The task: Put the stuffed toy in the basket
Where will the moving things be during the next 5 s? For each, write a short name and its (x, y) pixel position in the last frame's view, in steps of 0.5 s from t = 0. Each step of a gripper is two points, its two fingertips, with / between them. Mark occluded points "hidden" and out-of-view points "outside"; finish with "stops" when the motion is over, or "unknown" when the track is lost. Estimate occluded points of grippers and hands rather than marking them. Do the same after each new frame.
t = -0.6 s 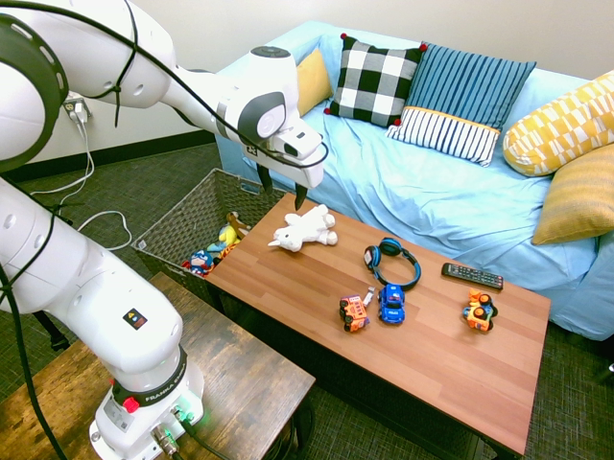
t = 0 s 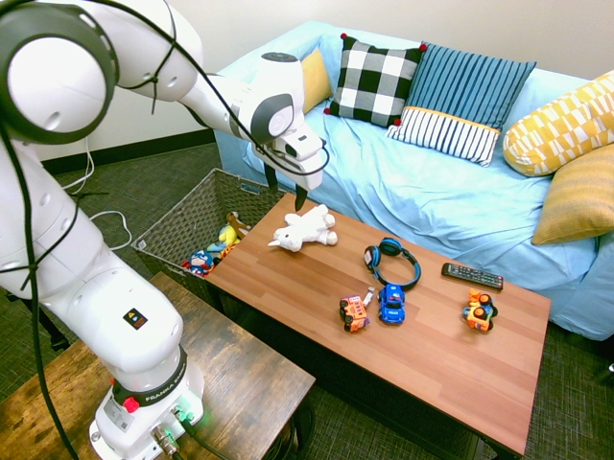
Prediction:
white stuffed unicorn: (306, 229) (306, 229) (306, 229) (306, 229) (306, 229) (305, 232) (303, 226) (286, 197) (249, 172) (234, 185) (222, 196)
gripper: (300, 209)/(278, 194) (301, 213)/(284, 198) (307, 229)/(291, 216) (311, 241)/(296, 228) (309, 244)/(295, 230) (305, 244)/(294, 233) (301, 239)/(296, 235) (291, 199)/(288, 197) (251, 175)/(248, 173) (223, 189)/(220, 187) (217, 201)/(214, 199)

